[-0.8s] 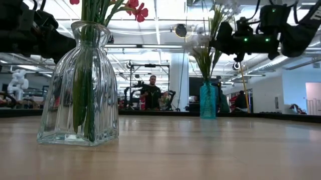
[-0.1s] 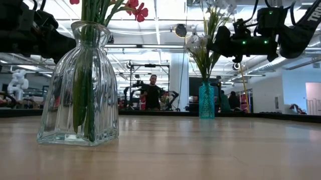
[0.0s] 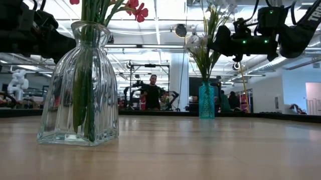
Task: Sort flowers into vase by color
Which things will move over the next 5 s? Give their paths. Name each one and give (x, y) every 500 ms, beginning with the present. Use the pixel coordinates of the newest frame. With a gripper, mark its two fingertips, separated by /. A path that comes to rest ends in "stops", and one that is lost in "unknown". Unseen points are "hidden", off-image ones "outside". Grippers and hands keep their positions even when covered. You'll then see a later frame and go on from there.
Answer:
white flower bouquet: (208, 44) (207, 46) (205, 53) (203, 56) (205, 52) (207, 51) stops
robot's right gripper: (207, 47)/(207, 47) (206, 53)/(207, 53) (206, 68)/(206, 68) (205, 78)/(205, 78) (205, 76)/(206, 76) (207, 73)/(210, 74) (214, 70)/(217, 72) (217, 64)/(217, 64) (233, 69)/(233, 69) (246, 63)/(246, 63) (252, 50)/(252, 50)

